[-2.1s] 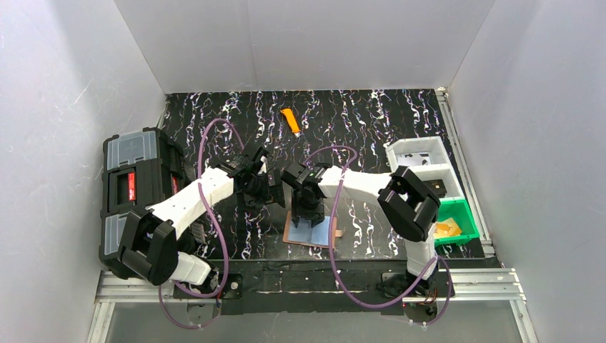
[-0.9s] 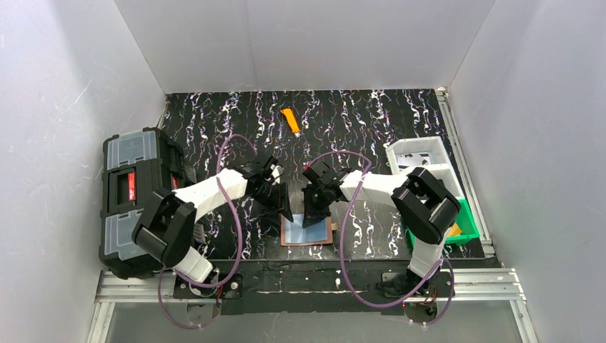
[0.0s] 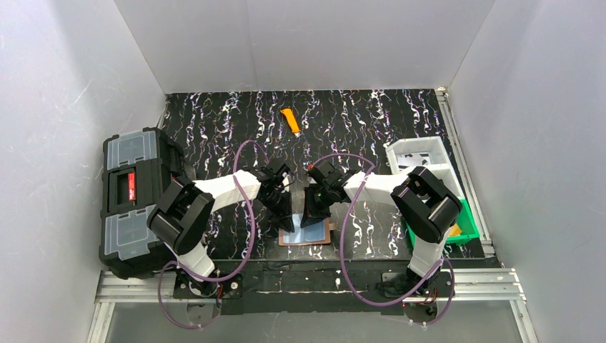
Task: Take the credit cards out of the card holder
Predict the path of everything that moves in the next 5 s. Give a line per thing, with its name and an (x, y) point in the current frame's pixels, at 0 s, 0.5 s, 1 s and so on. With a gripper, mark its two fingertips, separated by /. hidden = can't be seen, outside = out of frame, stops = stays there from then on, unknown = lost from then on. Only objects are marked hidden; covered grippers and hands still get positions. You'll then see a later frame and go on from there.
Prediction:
robot's left gripper: (293, 231)/(294, 231) (294, 230)/(294, 230) (300, 223)/(302, 222) (315, 221)/(324, 219) (314, 221)/(326, 219) (296, 213)/(305, 212) (282, 214)/(292, 211) (263, 215)/(273, 211) (266, 217)/(274, 213) (270, 222)/(278, 219) (282, 226)/(287, 224)
robot's right gripper: (301, 225)/(301, 225) (301, 216)/(305, 216) (306, 197)/(320, 198) (330, 200)/(347, 204) (331, 204)/(348, 208) (315, 206)/(331, 210) (313, 208)/(329, 211) (294, 222)/(311, 222) (291, 225)/(310, 223) (300, 227)/(303, 227) (301, 228)/(301, 228)

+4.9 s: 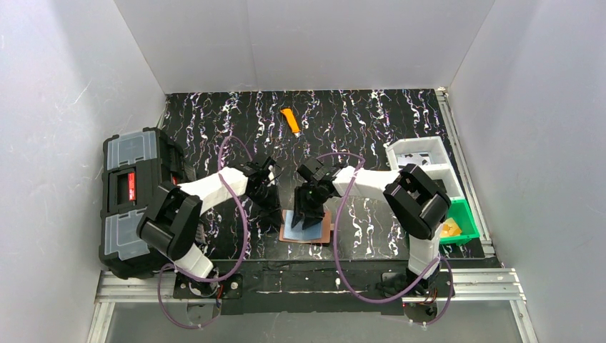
robot's left gripper: (280, 223)/(283, 223) (268, 217)/(271, 216) (269, 219)/(272, 218) (271, 220)/(274, 219) (274, 224)/(277, 223) (285, 230)/(289, 229) (286, 231)/(288, 231) (286, 231)/(290, 231) (286, 232)/(291, 231) (290, 231)/(294, 230) (288, 233)/(289, 232)

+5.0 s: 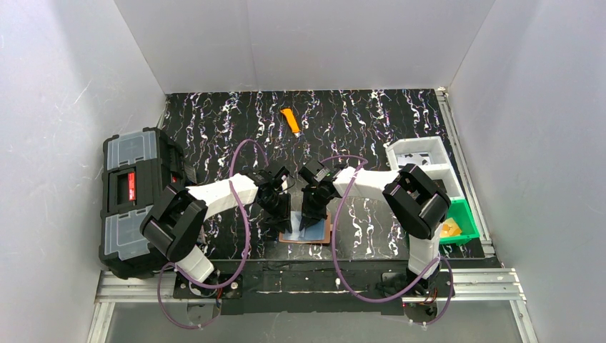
brown card holder with blue sleeves: (305, 227) (305, 227) (307, 227) (318, 226) (335, 226) (336, 225) (317, 219) (313, 219) stops
robot's left gripper: (287, 232)/(291, 232) (289, 232)/(289, 232) (293, 230)/(293, 230) (311, 228)/(311, 228) (324, 227)/(324, 227) (321, 225)/(321, 225) (327, 222)/(327, 222) (327, 225)/(330, 225) (323, 219)/(326, 219) (318, 217)/(318, 217) (321, 217)/(321, 217)
robot's right gripper: (301, 230)/(301, 230) (294, 227)/(303, 228) (302, 216)/(319, 218) (326, 224)/(344, 227) (341, 218)/(360, 225) (356, 228)/(359, 229) (340, 221)/(340, 221) (337, 215)/(340, 216) (338, 208)/(342, 209) stops

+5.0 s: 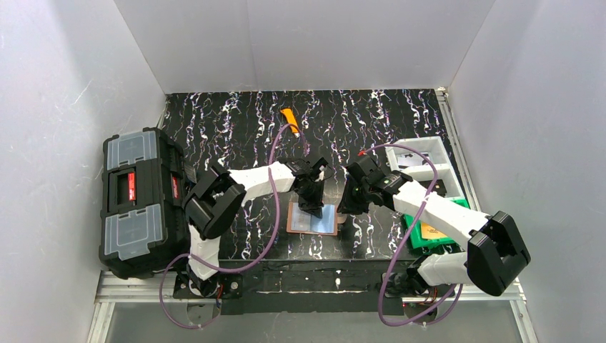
robot's left gripper: (321, 217)/(321, 217) (320, 216)/(321, 216) (313, 207)/(314, 207) (295, 209)/(296, 209) (294, 215)/(294, 215) (294, 216)/(294, 216) stops
robot's right gripper: (338, 209)/(342, 210) (333, 203)/(339, 205) (325, 204)/(331, 206) (308, 211)/(313, 212) (306, 215)/(312, 216) (308, 217)/(312, 219) (308, 218)/(310, 219) (310, 218)/(310, 218) (313, 218)/(315, 219) (310, 219)/(311, 219) (317, 217)/(317, 217)

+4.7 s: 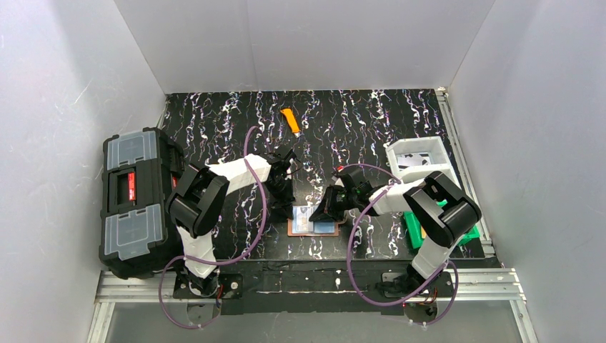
white credit card: (306, 219) (311, 218) (318, 216) (326, 215) (336, 210) (360, 189) (397, 165) (413, 158) stops
robot's left gripper: (292, 219)/(292, 219) (292, 220)/(292, 220) (292, 218)/(292, 218) (293, 211)/(294, 210) (283, 200)/(308, 198) (288, 198)/(312, 198) (292, 197)/(315, 196) (291, 200)/(314, 199) (285, 204)/(308, 203) (273, 216)/(297, 214) (269, 216)/(291, 211)
robot's right gripper: (310, 219)/(311, 219) (318, 217)/(318, 217) (324, 215)/(324, 215) (329, 212)/(329, 212) (339, 210)/(339, 210) (369, 182)/(369, 182) (418, 155)/(418, 155) (421, 147)/(421, 148) (413, 136)/(421, 153) (339, 180)/(356, 189) (312, 203)/(336, 205)

